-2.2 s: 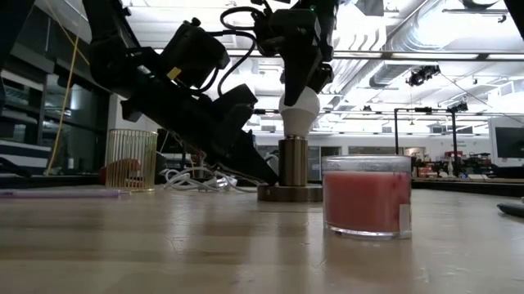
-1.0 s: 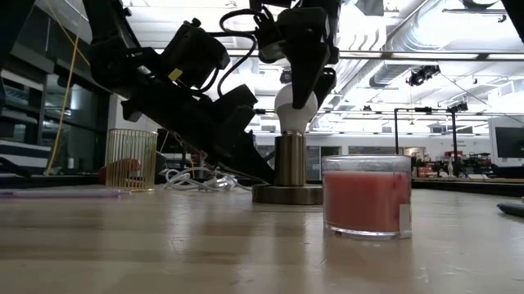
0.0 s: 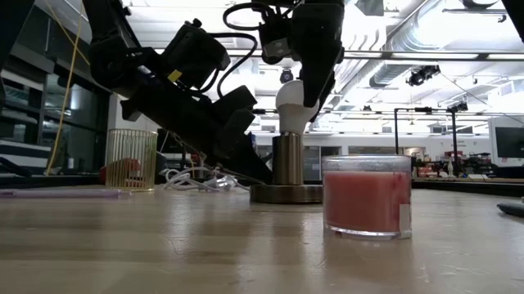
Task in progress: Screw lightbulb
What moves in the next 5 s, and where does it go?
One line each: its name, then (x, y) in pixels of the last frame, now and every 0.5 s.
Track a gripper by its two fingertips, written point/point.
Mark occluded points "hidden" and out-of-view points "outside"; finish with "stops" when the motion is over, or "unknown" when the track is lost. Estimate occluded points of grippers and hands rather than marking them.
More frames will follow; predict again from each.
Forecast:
robot's left gripper: (272, 184)/(272, 184) (272, 184)/(272, 184) (268, 173)/(268, 173) (260, 161)/(260, 161) (273, 97)/(273, 97) (285, 73)/(285, 73) (292, 81)/(292, 81) (289, 90)/(289, 90) (292, 84)/(292, 84) (292, 79)/(292, 79) (290, 72)/(290, 72)
robot's right gripper: (309, 108)/(310, 122) (314, 110)/(313, 123) (314, 110)/(313, 123) (314, 110)/(312, 123) (314, 110)/(312, 123) (313, 110)/(311, 122) (311, 109)/(309, 122) (311, 109)/(309, 122) (309, 108)/(308, 118) (317, 101)/(315, 110) (324, 106)/(320, 106)

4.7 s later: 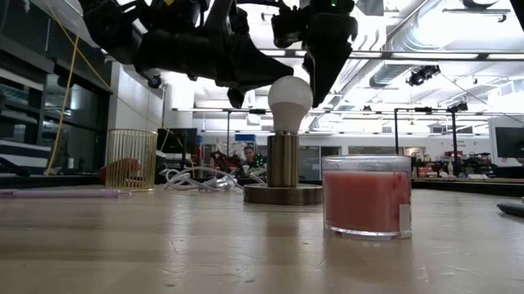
robot's left gripper: (292, 76)/(292, 76) (287, 73)/(287, 73) (286, 79)/(286, 79) (286, 80)/(286, 80) (286, 80)/(286, 80) (286, 80)/(286, 80) (286, 80)/(286, 80) (287, 77)/(287, 77) (286, 69)/(286, 69) (249, 97)/(249, 97) (257, 87)/(257, 87)
robot's right gripper: (317, 105)/(314, 108) (328, 96)/(327, 99) (360, 77)/(364, 93) (356, 54)/(354, 78) (338, 85)/(338, 90) (312, 109)/(312, 109) (300, 103)/(300, 103) (300, 103)/(300, 103) (300, 103)/(300, 103) (309, 96)/(309, 96) (305, 95)/(305, 95)

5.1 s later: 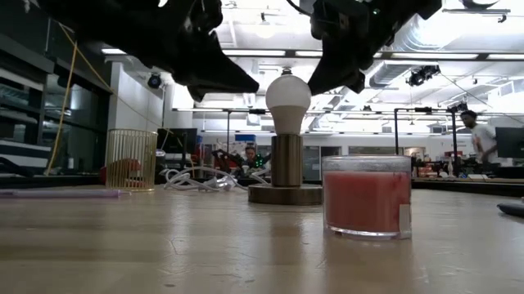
white light bulb: (288, 104) (288, 104) (288, 104) (288, 104) (288, 105) (290, 105) (293, 105) (293, 105) (293, 105) (292, 106) (299, 109)
brass lamp base: (287, 176) (287, 176) (287, 176) (287, 176) (288, 176) (288, 176) (289, 176) (289, 176) (289, 176) (289, 176) (300, 176)
robot's left gripper: (257, 87)/(257, 87) (270, 76)/(270, 76) (299, 86)/(299, 86) (293, 99)/(293, 99) (293, 105)/(293, 105) (292, 107)/(292, 107) (291, 110)/(291, 110) (291, 111)/(291, 111) (290, 113)/(290, 113) (285, 110)/(285, 110) (281, 115)/(281, 115)
robot's right gripper: (305, 95)/(305, 95) (301, 92)/(301, 92) (297, 93)/(297, 93) (289, 98)/(289, 98) (288, 100)/(288, 100) (291, 102)/(291, 102) (299, 106)/(299, 106) (300, 107)/(300, 107) (300, 107)/(300, 107) (305, 110)/(305, 110) (320, 102)/(320, 102)

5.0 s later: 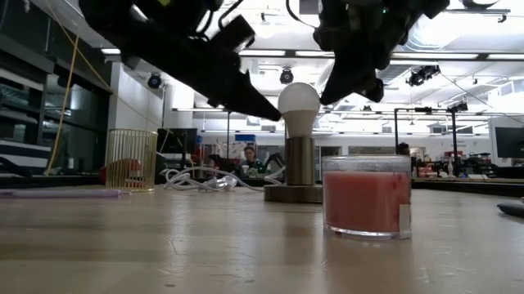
white light bulb: (299, 109) (300, 109) (302, 109) (303, 109) (303, 109) (303, 109) (304, 109) (308, 110) (287, 109) stops
brass lamp base: (300, 176) (301, 176) (301, 176) (302, 176) (302, 176) (302, 176) (304, 176) (309, 176) (287, 176) stops
robot's left gripper: (281, 115)/(281, 115) (282, 115)/(282, 115) (269, 118)/(269, 118) (265, 103)/(265, 103) (286, 98)/(286, 98) (292, 96)/(292, 96) (292, 106)/(292, 106) (290, 110)/(290, 110) (284, 115)/(284, 115) (260, 114)/(260, 114) (266, 85)/(266, 85)
robot's right gripper: (320, 102)/(320, 102) (322, 99)/(322, 99) (342, 101)/(342, 101) (323, 108)/(323, 108) (310, 102)/(310, 102) (302, 106)/(302, 106) (304, 106)/(304, 106) (316, 105)/(316, 105) (321, 91)/(321, 91) (324, 96)/(324, 96) (299, 93)/(299, 93)

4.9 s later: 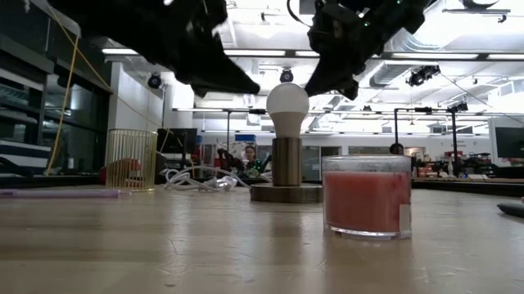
robot's left gripper: (259, 91)/(259, 91) (293, 100)/(293, 100) (287, 123)/(287, 123) (285, 124)/(285, 124) (280, 121)/(280, 121) (262, 103)/(262, 103) (201, 87)/(201, 87) (229, 57)/(229, 57) (281, 92)/(281, 92) (285, 108)/(285, 108) (279, 119)/(279, 119)
robot's right gripper: (302, 95)/(302, 95) (292, 95)/(292, 95) (282, 108)/(282, 108) (288, 109)/(288, 109) (304, 108)/(304, 108) (316, 96)/(316, 96) (381, 94)/(381, 94) (344, 89)/(344, 89) (303, 102)/(303, 102) (276, 112)/(276, 112) (274, 110)/(274, 110)

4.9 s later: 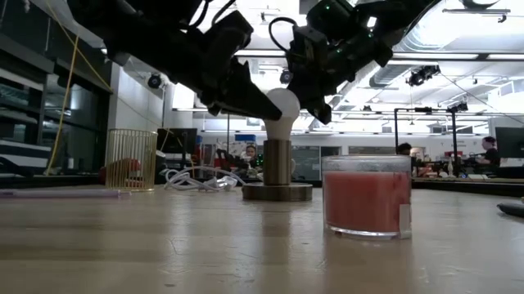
brass lamp base: (277, 176) (286, 173) (295, 170) (289, 174) stops
robot's left gripper: (279, 117)/(279, 117) (278, 120)/(278, 120) (270, 124)/(270, 124) (272, 115)/(272, 115) (247, 86)/(247, 86) (234, 78)/(234, 78) (237, 69)/(237, 69) (242, 40)/(242, 40) (272, 84)/(272, 84) (283, 97)/(283, 97) (282, 96)/(282, 96)
robot's right gripper: (274, 110)/(274, 111) (276, 109)/(276, 109) (289, 101)/(289, 101) (304, 99)/(304, 99) (344, 79)/(344, 79) (345, 76)/(345, 76) (334, 86)/(334, 86) (308, 91)/(308, 91) (333, 98)/(333, 98) (314, 102)/(314, 102) (297, 111)/(297, 111)

